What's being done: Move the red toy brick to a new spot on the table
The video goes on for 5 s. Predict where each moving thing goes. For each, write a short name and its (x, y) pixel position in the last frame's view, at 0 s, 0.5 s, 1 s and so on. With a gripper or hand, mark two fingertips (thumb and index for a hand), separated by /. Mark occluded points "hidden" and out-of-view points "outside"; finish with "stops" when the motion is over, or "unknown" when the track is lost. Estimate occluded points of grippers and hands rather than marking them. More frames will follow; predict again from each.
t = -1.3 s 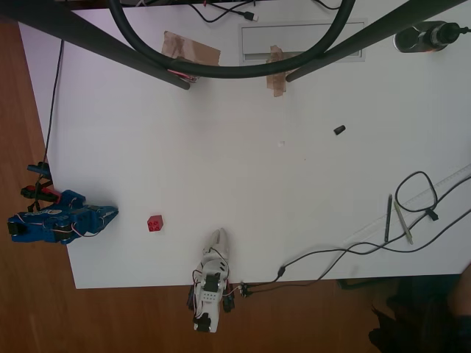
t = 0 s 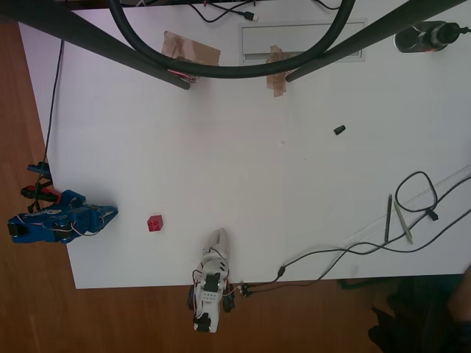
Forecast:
red toy brick: (155, 223) (155, 223) (155, 223) (155, 223) (155, 223) (155, 223) (155, 223) (142, 239) (114, 273) (105, 276) (105, 279)
human hand: outside outside outside outside outside outside outside outside (53, 35)/(48, 48) (50, 43)/(52, 54) (46, 37)/(38, 54)
gripper: (120, 209)/(120, 209) (120, 209)/(120, 209) (120, 209)/(120, 209) (124, 212)/(124, 211) (154, 229)/(156, 219) (159, 238)/(161, 221) (158, 231)/(161, 218) (155, 245)/(159, 237) (108, 284)/(116, 281) (100, 282)/(109, 282) (107, 304)/(122, 299)

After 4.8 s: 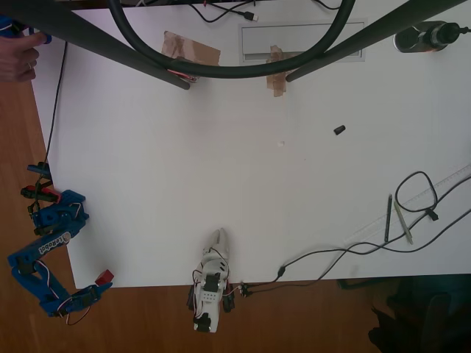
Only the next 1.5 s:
gripper: (96, 293)/(111, 291) (137, 259)/(140, 254) (120, 212)/(120, 212) (120, 209)/(120, 209)

